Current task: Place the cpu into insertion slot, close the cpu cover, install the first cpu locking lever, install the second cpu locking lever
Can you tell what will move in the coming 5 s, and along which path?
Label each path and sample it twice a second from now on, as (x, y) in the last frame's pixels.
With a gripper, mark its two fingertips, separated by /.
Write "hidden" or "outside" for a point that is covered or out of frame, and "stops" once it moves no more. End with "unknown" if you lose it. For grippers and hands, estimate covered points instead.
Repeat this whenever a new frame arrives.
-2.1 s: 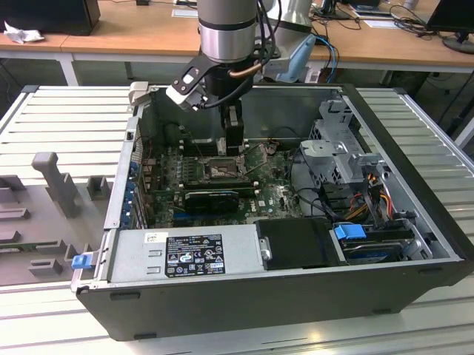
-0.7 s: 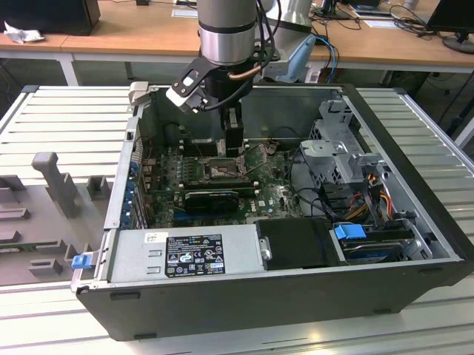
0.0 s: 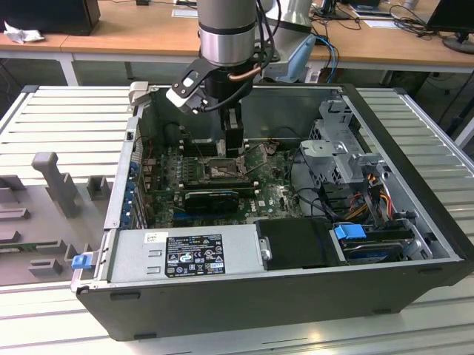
silver CPU chip: (230, 149) (229, 149) (228, 151) (227, 155) (226, 158) (225, 160) (224, 163) (223, 165) stops
gripper: (232, 157)/(229, 142) (232, 158)/(229, 142) (229, 160)/(227, 144) (228, 165)/(227, 150) (228, 168)/(226, 152) (228, 169)/(226, 154) (226, 173)/(224, 158) (224, 175)/(222, 160) stops

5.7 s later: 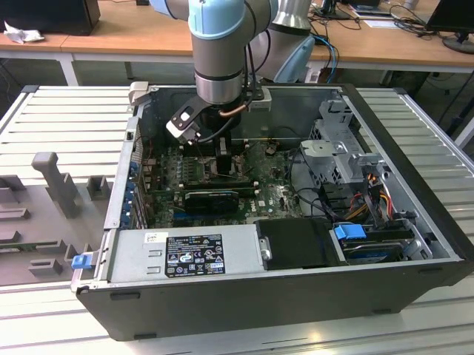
gripper: (223, 177)/(221, 160) (223, 177)/(221, 160) (223, 174)/(222, 157) (224, 171)/(222, 154) (223, 167)/(222, 159) (223, 162)/(223, 162) (223, 161)/(223, 160) (223, 158)/(223, 158) (227, 158)/(227, 158) (228, 157)/(228, 157) (229, 151)/(229, 150)

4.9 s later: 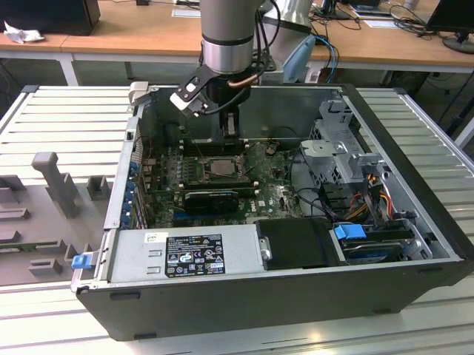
gripper: (229, 152)/(229, 152) (230, 149)/(230, 149) (233, 148)/(233, 148) (233, 144)/(233, 143) (241, 142)/(241, 142) (248, 142)/(248, 142) (253, 142)/(253, 142) (264, 142)/(264, 142) (267, 145)/(267, 145) (271, 149)/(271, 149) (269, 151)/(269, 151)

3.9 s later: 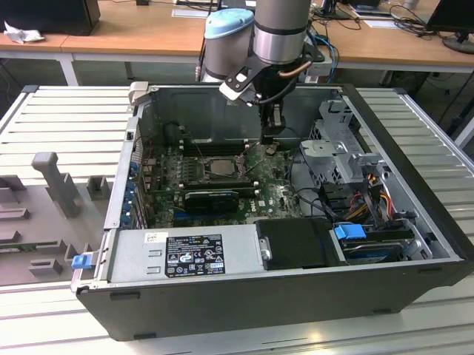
metal CPU socket cover: (253, 158) (252, 158) (251, 158) (249, 157) (248, 157) (246, 156) (244, 156) stops
thin metal locking lever: (254, 146) (253, 146) (252, 146) (251, 145) (250, 145) (248, 145) (246, 144) stops
gripper: (266, 144)/(266, 144) (271, 148)/(271, 148) (270, 151)/(270, 151) (267, 151)/(267, 151) (264, 151)/(264, 151) (262, 152)/(262, 151) (259, 152)/(259, 151) (258, 152)/(258, 151) (256, 152)/(256, 151) stops

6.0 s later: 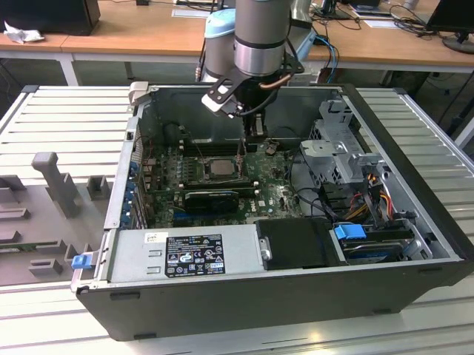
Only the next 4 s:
metal CPU socket cover: (240, 155) (239, 155) (238, 155) (232, 160) (223, 167) stops
thin metal locking lever: (241, 144) (241, 144) (240, 144) (239, 144) (238, 144) (238, 144) (237, 144) (234, 145) (228, 147)
gripper: (251, 152)/(251, 152) (250, 152)/(249, 152) (248, 152)/(248, 152) (247, 152)/(247, 152) (244, 152)/(244, 152) (243, 152)/(243, 152) (242, 152)/(242, 152) (239, 156)/(239, 156) (232, 159)/(232, 159)

